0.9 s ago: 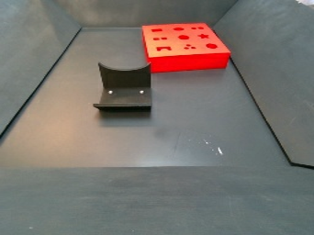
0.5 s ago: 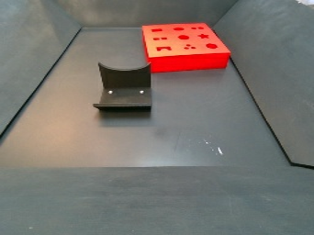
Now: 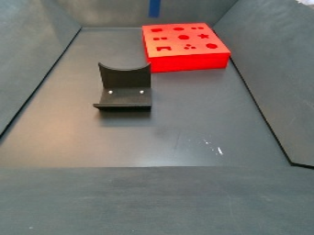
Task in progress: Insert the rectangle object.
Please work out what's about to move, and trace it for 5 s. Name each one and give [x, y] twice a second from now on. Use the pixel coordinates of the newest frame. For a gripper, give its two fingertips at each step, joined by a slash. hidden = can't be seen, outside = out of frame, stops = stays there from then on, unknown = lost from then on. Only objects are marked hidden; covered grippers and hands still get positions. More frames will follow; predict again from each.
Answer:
blue rectangular peg: [155, 4] [158, 8] [160, 12] [158, 13] [158, 13] [159, 14] [159, 14] [153, 14] stops
red block with shaped holes: [184, 47] [184, 47] [184, 47] [184, 47] [184, 47] [184, 47] [184, 46] [174, 45] [173, 46] [175, 46] [176, 47]
robot gripper: outside outside outside [153, 1]/[165, 2] [153, 1]/[165, 2] [154, 1]/[167, 2] [154, 3]/[167, 4] [148, 7]/[160, 8] [148, 10]/[161, 12] [149, 10]/[161, 12] [146, 11]/[159, 12]

